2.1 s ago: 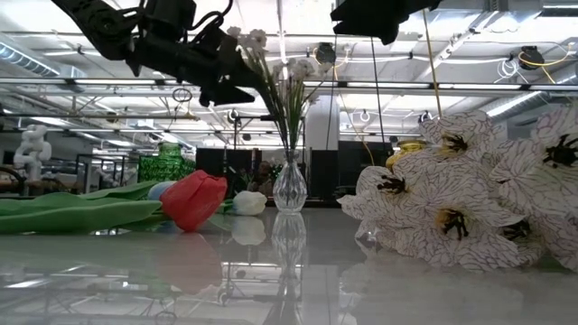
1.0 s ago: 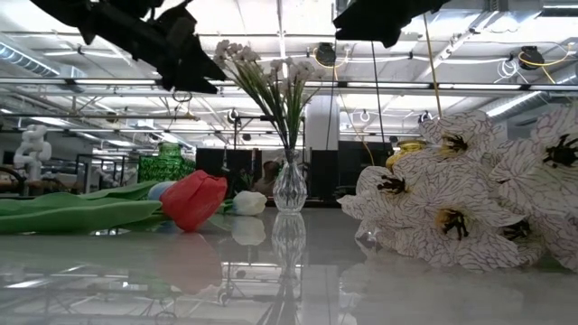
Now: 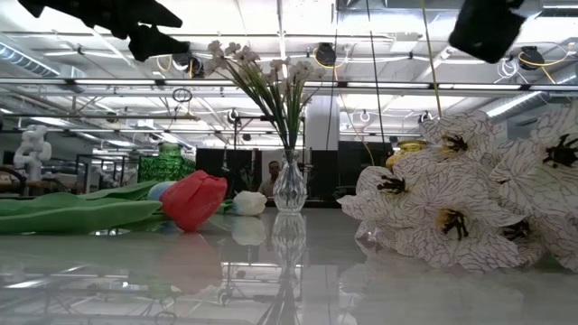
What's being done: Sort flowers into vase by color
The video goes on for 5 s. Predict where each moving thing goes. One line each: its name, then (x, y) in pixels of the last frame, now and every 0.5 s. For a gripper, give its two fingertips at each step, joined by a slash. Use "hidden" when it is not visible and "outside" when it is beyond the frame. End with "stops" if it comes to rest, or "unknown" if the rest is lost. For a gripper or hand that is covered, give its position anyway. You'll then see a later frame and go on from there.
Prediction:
white flower bunch: (477, 194) (477, 194) (477, 196) (436, 107) (392, 47) (345, 28) (297, 9) (286, 11) (284, 18) (283, 25) (273, 18)
robot's left gripper: (187, 49)/(180, 24) (180, 56)/(167, 30) (179, 53)/(164, 26) (180, 53)/(166, 26) (181, 51)/(169, 24) (204, 19)/outside outside (291, 21)/outside (295, 21)/(296, 9) (287, 40)/(287, 39) (267, 44)/(267, 44)
robot's right gripper: outside/(461, 40) outside outside outside (466, 35)/(465, 36) outside outside outside outside outside outside

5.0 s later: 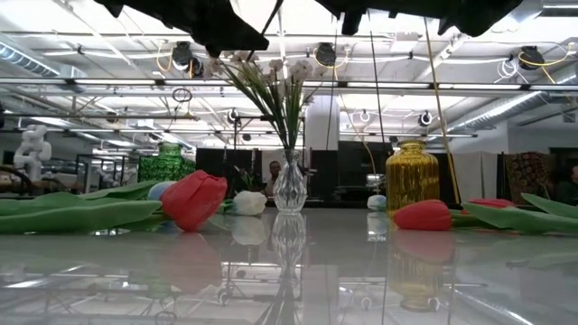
white flower bunch: (273, 18) (273, 18) (274, 18) (282, 19) (309, 26) (314, 43) (312, 52) (312, 60) (309, 76) (311, 83) (315, 83)
robot's left gripper: (267, 44)/(267, 44) (267, 43)/(267, 42) (268, 48)/(268, 47) (262, 51)/(262, 43) (213, 51)/(207, 34) (191, 68)/(181, 54) (191, 67)/(181, 54) (193, 66)/(183, 52) (193, 65)/(184, 51) (192, 67)/(183, 53) (193, 70)/(187, 61)
robot's right gripper: outside outside outside outside (316, 12)/(316, 12) (308, 67)/(308, 67) (307, 78)/(307, 78) (307, 86)/(307, 87) (305, 102)/(313, 109) (326, 116)/(340, 126) (395, 135)/(406, 137)

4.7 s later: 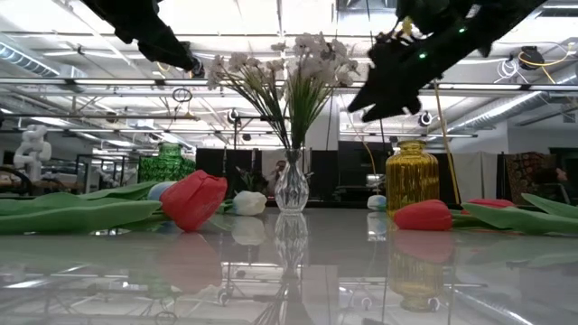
robot's left gripper: (192, 68)/(184, 55) (193, 70)/(189, 63) (193, 71)/(190, 65) (189, 83)/(187, 76) (196, 110)/(186, 107) (196, 112)/(185, 109) (196, 112)/(186, 109) (201, 109)/(192, 107) stops
robot's right gripper: (348, 110)/(361, 119) (406, 144)/(419, 146) (411, 151)/(427, 151) (411, 164)/(428, 163) (414, 166)/(428, 164) (424, 170)/(438, 167) (421, 170)/(435, 166) (429, 189)/(441, 180) (429, 190)/(441, 180) (441, 211)/(451, 200) (443, 206)/(454, 199)

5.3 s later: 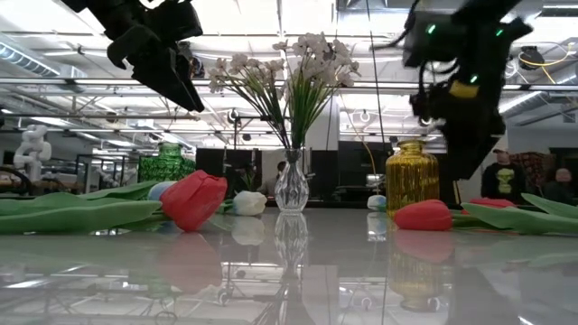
light blue tulip: (415, 205) (415, 205) (415, 205) (415, 205) (415, 205) (415, 205) (415, 205) (414, 203) (407, 191) (399, 180) (415, 121)
robot's left gripper: (202, 110)/(192, 109) (201, 110)/(192, 108) (204, 108)/(196, 105) (206, 106)/(200, 102) (208, 105)/(201, 100) (210, 103)/(204, 98) (209, 103)/(204, 98) (208, 104)/(203, 97) (209, 103)/(202, 98) (209, 103)/(202, 97) (207, 87)/(198, 73)
robot's right gripper: (454, 180)/(465, 179) (500, 167)/(509, 168) (528, 164)/(537, 167) (518, 175)/(531, 169) (509, 207)/(522, 194) (446, 209)/(463, 200) (450, 221)/(459, 217) (457, 220)/(457, 220) (449, 216)/(449, 216) (434, 188)/(435, 188) (422, 132)/(422, 132)

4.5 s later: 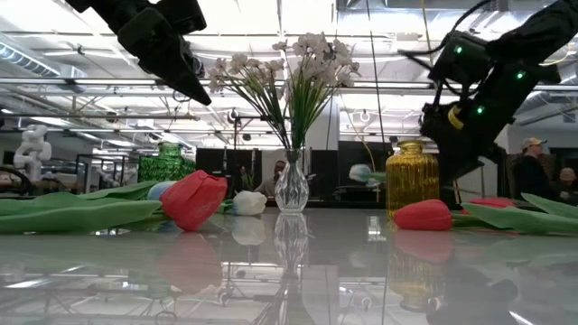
light blue tulip: (399, 180) (415, 121) (430, 63) (441, 13) (424, 9) (418, 4) hidden (387, 6) (385, 10) (382, 16) (378, 22)
robot's left gripper: (209, 103)/(202, 97) (207, 87)/(198, 73) outside outside outside outside outside outside outside outside outside
robot's right gripper: (434, 188)/(435, 188) (422, 132)/(422, 132) (413, 19)/(413, 19) outside outside outside outside outside outside outside outside

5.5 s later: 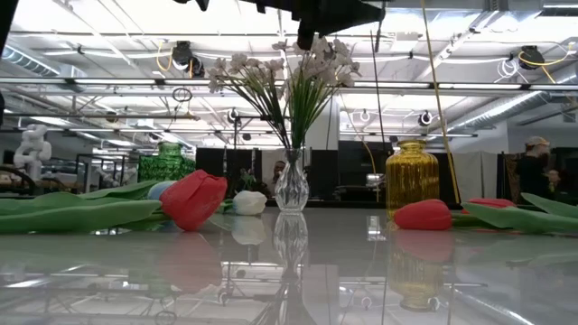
light blue tulip: (380, 23) (409, 23) (414, 45) (405, 53) (390, 55) (370, 53) stops
robot's left gripper: (383, 11)/outside outside outside outside outside outside (180, 45)/(172, 44) (168, 85)/(164, 96) (171, 134)/(161, 144) (176, 166)/(163, 175) (185, 193)/(170, 202)
robot's right gripper: outside outside outside (389, 13)/(389, 13) (383, 26)/(383, 26) (381, 40)/(382, 43) (392, 13)/(394, 23) outside outside stops

